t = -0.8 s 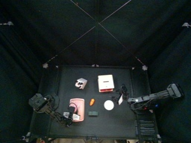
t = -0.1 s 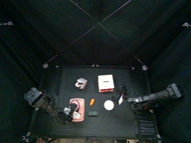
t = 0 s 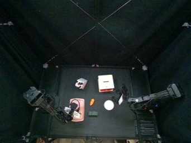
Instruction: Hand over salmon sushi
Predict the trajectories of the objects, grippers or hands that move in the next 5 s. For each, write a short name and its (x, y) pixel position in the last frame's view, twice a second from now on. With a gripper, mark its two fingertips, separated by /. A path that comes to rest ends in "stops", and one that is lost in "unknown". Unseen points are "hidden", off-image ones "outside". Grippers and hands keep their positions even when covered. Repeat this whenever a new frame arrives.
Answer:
salmon sushi: (76, 106) (78, 105) (82, 105) (84, 100) (87, 103) (90, 106) (93, 109) stops
robot's left gripper: (75, 106)/(80, 108) (77, 104)/(82, 108) (79, 106)/(83, 109) (82, 99)/(84, 104) (86, 100)/(86, 106) (90, 103)/(89, 109) (92, 106)/(91, 112) (93, 106)/(92, 113) stops
robot's right gripper: (110, 97)/(113, 92) (110, 97)/(113, 92) (110, 97)/(113, 92) (110, 97)/(113, 92) (108, 101)/(110, 95) (106, 105)/(107, 98) (104, 108)/(105, 101) (102, 111)/(102, 104) (99, 113)/(99, 105) (96, 112)/(96, 105) (96, 112)/(96, 106)

